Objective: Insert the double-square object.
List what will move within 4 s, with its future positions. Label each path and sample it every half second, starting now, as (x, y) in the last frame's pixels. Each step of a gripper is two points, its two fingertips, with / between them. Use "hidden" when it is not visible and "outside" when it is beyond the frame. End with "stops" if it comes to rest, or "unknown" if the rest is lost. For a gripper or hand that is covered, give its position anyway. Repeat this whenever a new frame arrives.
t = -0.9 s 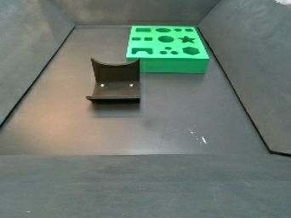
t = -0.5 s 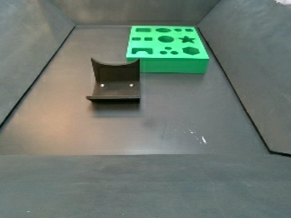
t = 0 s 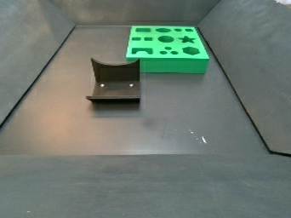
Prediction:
red double-square peg: hidden hidden hidden (138, 9) (137, 14) (137, 19) (139, 24) (142, 29) (144, 34)
robot gripper: outside outside outside (135, 7)/(135, 3) (133, 13)/(133, 9) (130, 18)/(131, 15) (132, 24)/(133, 20) (135, 29)/(136, 25) (138, 34)/(139, 30)

